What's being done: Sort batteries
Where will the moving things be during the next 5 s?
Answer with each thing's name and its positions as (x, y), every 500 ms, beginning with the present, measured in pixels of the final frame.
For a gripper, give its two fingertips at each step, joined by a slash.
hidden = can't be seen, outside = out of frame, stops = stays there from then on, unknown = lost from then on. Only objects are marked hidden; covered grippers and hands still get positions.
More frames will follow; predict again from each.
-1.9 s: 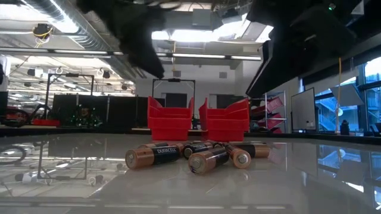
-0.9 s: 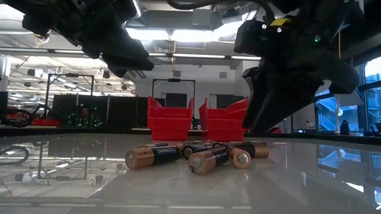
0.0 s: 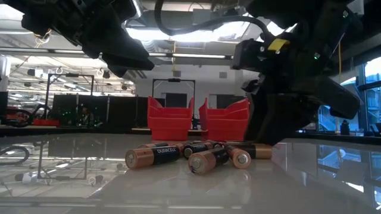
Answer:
slim black and copper battery: (243, 144) (233, 140) (213, 74) (194, 66) (176, 73) hidden hidden hidden hidden hidden hidden
robot's left gripper: (152, 67)/(147, 58) (149, 66)/(144, 56) (148, 66)/(143, 58) (148, 65)/(144, 56) (149, 68)/(145, 60) (147, 71)/(143, 63) (137, 86)/(131, 80) (184, 100)/(183, 97) (196, 135)/(201, 135) (192, 154)/(196, 156) (193, 158)/(194, 159)
robot's right gripper: (253, 154)/(245, 146) (240, 145)/(239, 144) (228, 75)/(228, 75) (193, 51)/(193, 52) (177, 69)/(178, 70) (174, 77)/(180, 79) (194, 73)/(198, 78) (233, 80)/(234, 79) (262, 42)/(266, 39) stops

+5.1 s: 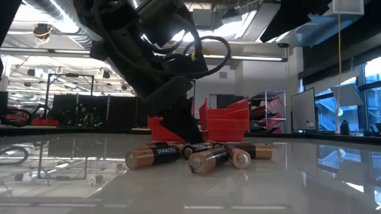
black and copper battery: (199, 143) (207, 97) hidden hidden hidden hidden hidden hidden hidden hidden hidden
robot's left gripper: (195, 156)/(196, 157) (205, 98)/(206, 98) (213, 78)/(214, 77) (212, 77)/(213, 77) (215, 73)/(217, 72) (210, 85)/(212, 82) (163, 117)/(155, 118) (158, 108)/(144, 108) (169, 127)/(151, 129) (168, 134)/(140, 139) (164, 141)/(136, 148)

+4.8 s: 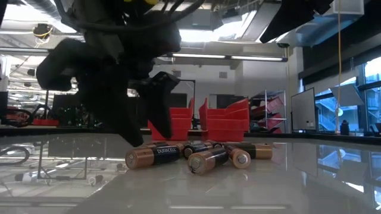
black and copper battery: hidden hidden (152, 146) (155, 120) hidden hidden hidden hidden hidden hidden hidden
robot's left gripper: (167, 137)/(139, 143) (166, 150)/(136, 159) (161, 155)/(140, 159) (156, 140)/(141, 142) (205, 75)/(204, 77) (214, 63)/(218, 61) (218, 79)/(223, 75) (218, 81)/(225, 74) (203, 87)/(204, 80) (177, 100)/(171, 93) (175, 127)/(181, 125)

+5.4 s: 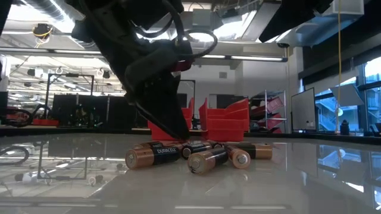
black and copper battery: hidden hidden hidden hidden hidden (130, 146) (121, 146) (104, 145) (88, 144) (71, 143) (53, 143)
robot's left gripper: (180, 137)/(187, 136) (179, 148)/(186, 151) (176, 150)/(181, 153) (188, 125)/(191, 127) (214, 77)/(220, 78) (215, 73)/(220, 70) (217, 86)/(224, 80) (207, 74)/(214, 68) (172, 45)/(172, 33) (112, 85)/(110, 70) (49, 120)/(53, 108)
robot's right gripper: (261, 40)/(263, 39) (260, 39)/(263, 38) (260, 39)/(262, 38) (260, 39)/(262, 38) (260, 39)/(262, 38) (260, 39)/(262, 38) (259, 39)/(262, 38) (261, 40)/(262, 39) (263, 43)/(262, 46) (232, 54)/(232, 64) (219, 71)/(220, 76)

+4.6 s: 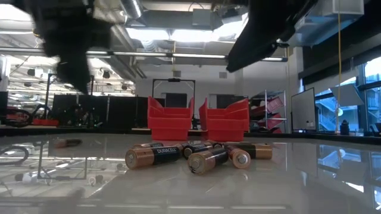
black and copper battery: (68, 143) (49, 143) (88, 141) hidden hidden hidden hidden (276, 146) (275, 144) (276, 145) (280, 146)
robot's left gripper: (91, 97)/(92, 82) (46, 125)/(48, 115) (33, 148)/(34, 151) (111, 117)/(102, 112) (117, 119)/(109, 117) (117, 118)/(109, 117) (118, 118)/(109, 117) (118, 118)/(109, 117) (118, 118)/(110, 116) (121, 116)/(113, 113) (121, 116)/(113, 113)
robot's right gripper: (228, 63)/(228, 71) (218, 70)/(219, 76) (219, 72)/(219, 77) (216, 73)/(219, 78) (215, 111)/(216, 109) (243, 133)/(238, 129) (264, 147)/(253, 138) (274, 162)/(263, 153) (286, 141)/(269, 137) (284, 157)/(266, 150) (280, 157)/(269, 151)

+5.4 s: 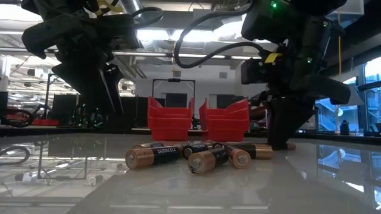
black and copper battery: (282, 146) (264, 109) (240, 65) (224, 62) (220, 76) (219, 82) (219, 82) hidden hidden hidden hidden
robot's left gripper: (121, 116)/(112, 113) (119, 116)/(110, 114) (120, 115)/(111, 113) (121, 114)/(113, 111) (122, 113)/(114, 110) (122, 113)/(114, 110) (122, 113)/(114, 110) (122, 113)/(114, 110) (120, 113)/(111, 109) (132, 103)/(123, 98) (133, 102)/(124, 96)
robot's right gripper: (275, 155)/(274, 154) (258, 110)/(258, 110) (232, 51)/(232, 51) (215, 60)/(215, 60) (215, 77)/(216, 77) (215, 79)/(216, 80) (215, 79)/(216, 80) (216, 80)/(219, 81) (214, 78)/(219, 83) (251, 78)/(244, 84) (250, 116)/(244, 116)

